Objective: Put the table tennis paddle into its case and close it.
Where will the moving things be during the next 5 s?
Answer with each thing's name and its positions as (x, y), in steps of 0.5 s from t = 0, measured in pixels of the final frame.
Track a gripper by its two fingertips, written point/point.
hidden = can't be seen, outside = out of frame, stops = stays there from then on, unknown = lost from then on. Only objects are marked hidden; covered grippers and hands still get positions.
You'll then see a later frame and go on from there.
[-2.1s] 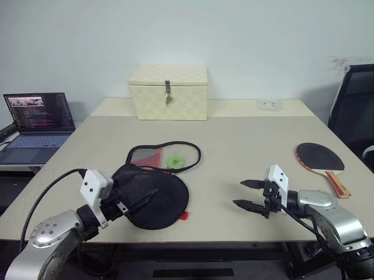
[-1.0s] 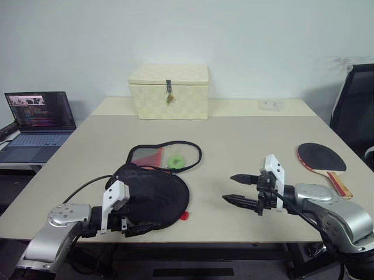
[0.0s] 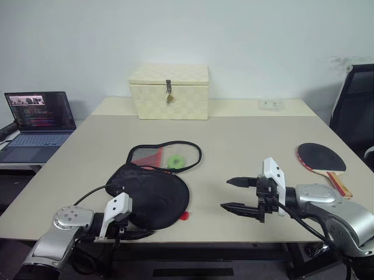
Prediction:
black and red paddle case: (155, 183) (167, 177) (181, 169) (185, 165) (185, 165) (184, 165) (182, 165) (184, 164) (203, 163) (208, 163) (208, 165)
green plush zipper charm: (176, 162) (180, 159) (185, 156) (186, 154) (185, 153) (184, 153) (182, 153) (181, 153) (187, 154) (189, 155) (191, 155)
left gripper: (155, 232)/(148, 216) (180, 213)/(177, 207) (213, 193)/(210, 187) (205, 190)/(202, 182) (176, 196)/(173, 183) (164, 196)/(161, 180) (167, 199)/(164, 182) (171, 203)/(167, 185) (176, 206)/(172, 187) (180, 208)/(176, 189) (182, 210)/(178, 190)
right gripper: (220, 205)/(226, 181) (222, 201)/(229, 179) (225, 199)/(231, 178) (225, 194)/(235, 176) (225, 186)/(238, 175) (218, 183)/(232, 176) (207, 184)/(219, 177) (204, 181)/(214, 175) (231, 164)/(236, 159) (245, 151)/(247, 144) (255, 138)/(258, 125)

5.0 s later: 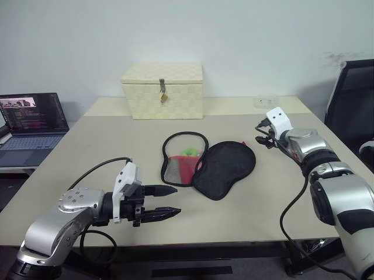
black and red paddle case: (208, 165) (208, 165) (208, 165) (208, 165) (216, 165) (223, 163) stops
table tennis paddle: (323, 163) (323, 163) (323, 163) (323, 163) (323, 163) (323, 163) (323, 163) (323, 163) (322, 163) (319, 160) (292, 150)
left gripper: (182, 210)/(178, 190) (179, 209)/(176, 189) (178, 208)/(175, 188) (178, 207)/(175, 188) (179, 205)/(175, 186) (180, 203)/(176, 184) (180, 202)/(176, 184) (186, 194)/(182, 176) (195, 182)/(191, 163) (194, 182)/(191, 163) (183, 178)/(178, 161)
right gripper: (255, 138)/(258, 125) (241, 171)/(256, 163) (226, 186)/(241, 182) (217, 182)/(227, 177) (231, 182)/(233, 178) (248, 177)/(252, 173) (260, 170)/(269, 166) (291, 167)/(307, 162) (313, 172)/(327, 166) (315, 172)/(325, 167) (293, 164)/(299, 160)

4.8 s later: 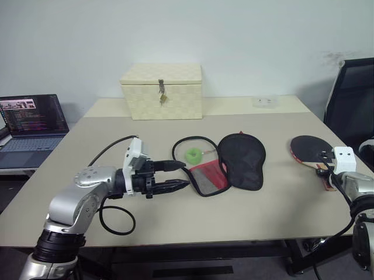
table tennis paddle: (316, 157) (256, 139) (251, 147) (247, 152) (246, 152) (244, 153) (245, 157) (244, 157) (246, 157) stops
left gripper: (191, 183)/(186, 164) (171, 171)/(164, 156) (171, 172)/(165, 156) (171, 172)/(165, 156) (172, 172)/(166, 156) (172, 172)/(165, 156) (171, 173)/(165, 156) (172, 174)/(166, 158) (166, 174)/(158, 160) (164, 165)/(160, 161) (169, 163)/(167, 161)
right gripper: (316, 170)/(323, 166) (258, 155)/(265, 152) (253, 163)/(259, 159) (246, 164)/(255, 160) (243, 167)/(255, 160) (246, 166)/(254, 160) (248, 167)/(256, 163) (238, 168)/(249, 162) (233, 167)/(249, 157) (233, 175)/(247, 160) (236, 179)/(249, 163)

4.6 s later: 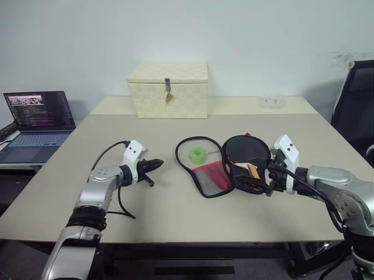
black and red paddle case: (223, 166) (224, 166) (224, 166) (227, 166) (234, 162) (241, 159) (248, 158) (248, 161) (247, 163) (243, 163) (232, 162)
table tennis paddle: (248, 157) (248, 157) (248, 157) (251, 157) (252, 158) (253, 158) (252, 159) (251, 158) (248, 158) (244, 159) (233, 159)
green plush zipper charm: (197, 156) (198, 156) (199, 156) (200, 156) (200, 156) (200, 156) (200, 156) (200, 156) (200, 156) (196, 156) (187, 157)
left gripper: (164, 162)/(161, 160) (171, 164)/(168, 162) (178, 165)/(175, 163) (180, 169)/(178, 166) (201, 159)/(199, 157) (222, 150)/(220, 147) (229, 145)/(227, 143) (206, 146)/(203, 145) (185, 148)/(183, 146) (183, 147)/(182, 145) (181, 149)/(179, 148)
right gripper: (233, 177)/(246, 161) (237, 180)/(250, 164) (242, 182)/(254, 166) (245, 184)/(257, 167) (248, 183)/(259, 165) (250, 181)/(262, 163) (251, 178)/(261, 162) (255, 172)/(261, 163) (254, 168)/(257, 165) (250, 170)/(252, 167) (239, 170)/(241, 167)

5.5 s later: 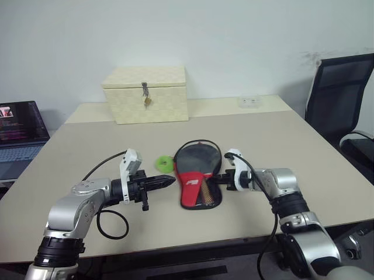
black and red paddle case: (199, 174) (189, 187) (190, 194) (191, 197) (191, 197) (193, 197) (196, 196) (197, 195) (198, 195) stops
table tennis paddle: (200, 169) (190, 180) (192, 185) (192, 188) (193, 188) (195, 188) (197, 187) (199, 187) (200, 187) stops
green plush zipper charm: (165, 164) (153, 173) (153, 174) (153, 174) (153, 174) (156, 173) (160, 171) (162, 170) (165, 158) (169, 146) hidden
left gripper: (176, 180)/(174, 177) (175, 182)/(173, 180) (175, 184)/(173, 181) (175, 184)/(173, 182) (169, 180)/(164, 176) (166, 173)/(154, 165) (170, 172)/(156, 165) (169, 170)/(159, 165) (169, 157)/(164, 154) (181, 144)/(177, 140) (205, 150)/(202, 147)
right gripper: (207, 181)/(209, 177) (199, 193)/(201, 190) (200, 199)/(202, 197) (201, 203)/(205, 199) (201, 193)/(217, 178) (188, 182)/(203, 168) (183, 192)/(197, 174) (180, 194)/(193, 175) (181, 196)/(193, 178) (181, 201)/(194, 183) (182, 208)/(195, 189)

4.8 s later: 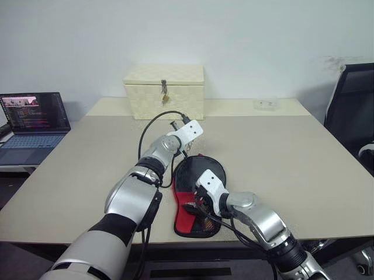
black and red paddle case: (199, 195) (202, 197) (201, 197) (200, 196) (199, 196) (199, 195) (199, 195) (200, 195) (203, 196) (204, 196) (207, 197)
table tennis paddle: (201, 187) (205, 188) (204, 188) (203, 188) (202, 187) (202, 187) (202, 187) (203, 187) (206, 187) (207, 188) (210, 189)
green plush zipper charm: hidden hidden hidden (240, 179) (240, 179) (240, 179) (240, 179) (241, 179) (243, 189) (241, 214) (233, 236)
left gripper: (191, 142)/(187, 139) (222, 160)/(219, 157) (225, 174)/(223, 169) (219, 171)/(218, 159) (203, 164)/(197, 148) (199, 171)/(191, 155) (206, 185)/(199, 166) (207, 191)/(201, 171) (209, 192)/(204, 172) (212, 193)/(206, 173) (219, 195)/(213, 174)
right gripper: (182, 206)/(195, 187) (183, 211)/(196, 191) (182, 212)/(195, 191) (182, 212)/(197, 190) (196, 201)/(212, 180) (216, 192)/(229, 173) (229, 190)/(240, 173) (230, 189)/(239, 176) (237, 195)/(241, 188) (236, 223)/(240, 215) (227, 247)/(232, 237)

